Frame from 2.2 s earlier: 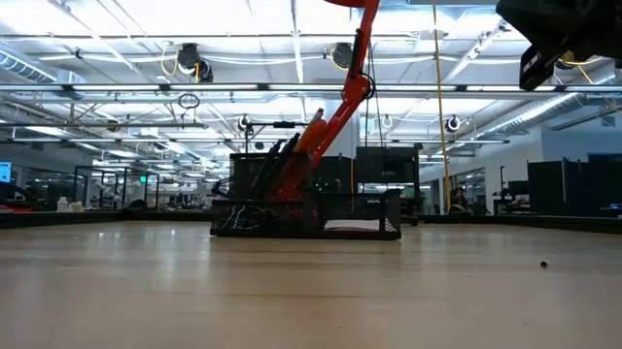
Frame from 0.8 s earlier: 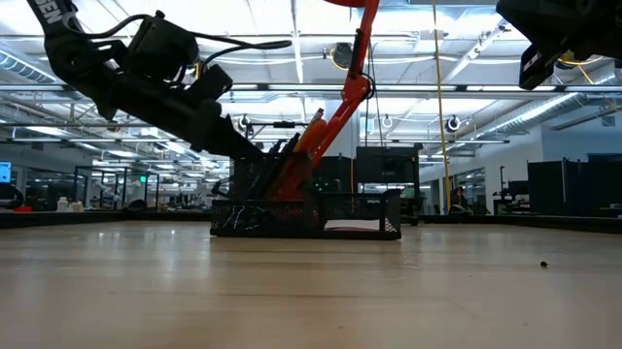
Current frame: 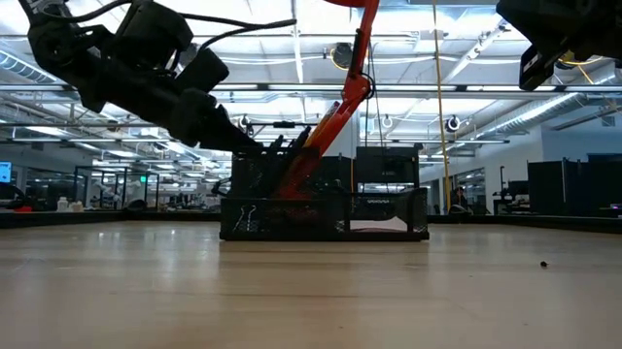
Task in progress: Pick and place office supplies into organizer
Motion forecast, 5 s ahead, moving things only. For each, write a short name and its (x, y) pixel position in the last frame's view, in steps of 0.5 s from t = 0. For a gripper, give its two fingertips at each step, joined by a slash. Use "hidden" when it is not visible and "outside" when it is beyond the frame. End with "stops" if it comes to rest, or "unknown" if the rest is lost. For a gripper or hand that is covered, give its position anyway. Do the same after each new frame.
robot's left gripper: (258, 159)/(258, 159) (247, 101)/(247, 100) (222, 154)/(221, 154) (223, 202)/(223, 202) (226, 209)/(226, 209) (216, 184)/(216, 184) (232, 31)/(232, 31) outside (168, 52)/(168, 52) (170, 41)/(170, 41) (151, 60)/(151, 60)
robot's right gripper: (502, 25)/(502, 25) (502, 32)/(502, 32) (501, 34)/(501, 34) (501, 33)/(501, 33) (501, 34)/(501, 34) (501, 53)/(501, 53) (479, 44)/(479, 44) (500, 19)/(500, 19) (491, 48)/(491, 48) (496, 27)/(496, 27) (506, 35)/(506, 35)

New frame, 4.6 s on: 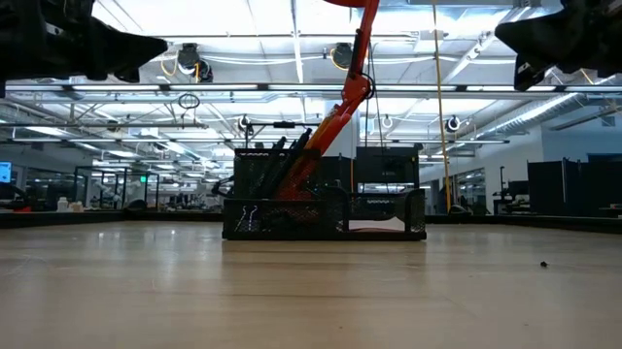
robot's left gripper: (166, 42)/(166, 41) (148, 64)/(148, 64) (141, 81)/(141, 81) (132, 79)/(132, 79) (135, 91)/(132, 90) (137, 85)/(134, 84) stops
robot's right gripper: (500, 29)/(500, 29) (503, 51)/(503, 51) (498, 69)/(498, 69) (494, 93)/(494, 93) (494, 90)/(494, 90) stops

